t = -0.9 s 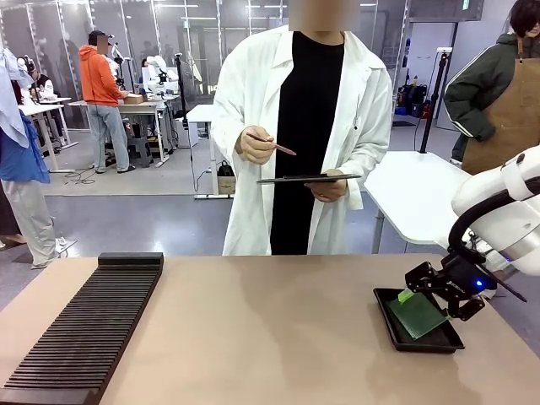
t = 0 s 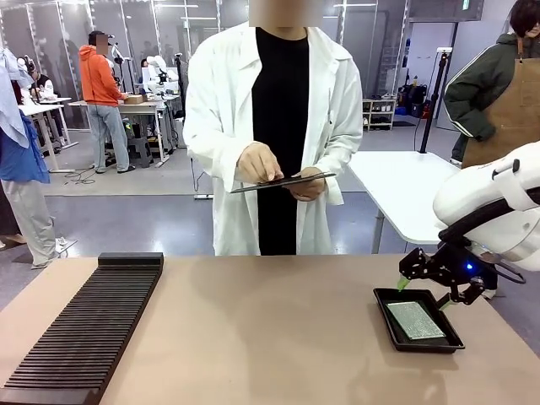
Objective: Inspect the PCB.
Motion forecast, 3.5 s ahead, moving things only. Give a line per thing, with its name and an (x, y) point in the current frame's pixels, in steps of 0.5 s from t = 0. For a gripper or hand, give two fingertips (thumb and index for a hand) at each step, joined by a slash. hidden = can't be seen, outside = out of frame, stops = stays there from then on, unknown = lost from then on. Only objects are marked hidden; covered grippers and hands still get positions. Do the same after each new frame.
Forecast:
clipboard with white paper: (283, 182) (260, 193) (256, 199) (261, 200) (260, 206) (275, 201) (286, 190) (290, 185)
reddish pen: (267, 173) (244, 182) (248, 192) (260, 200) (258, 208) (272, 200) (283, 185) (287, 179)
hand on the left: (279, 175)/(272, 179) (258, 183)/(250, 188) (229, 190)/(220, 202) (219, 194)/(208, 210) (228, 199)/(216, 212) (239, 195)/(241, 208) (246, 185)/(260, 196) (248, 180)/(264, 191)
hand on the right: (294, 175)/(283, 186) (276, 182)/(274, 196) (270, 185)/(273, 201) (275, 187)/(280, 201) (283, 192)/(288, 206) (298, 190)/(300, 206) (321, 184)/(299, 195) (327, 180)/(297, 190)
robot's right gripper: (437, 307)/(400, 288) (438, 307)/(401, 288) (438, 307)/(401, 288) (439, 307)/(402, 287) (467, 288)/(435, 256) outside/(534, 268) (534, 324)/outside (533, 324)/(538, 280)

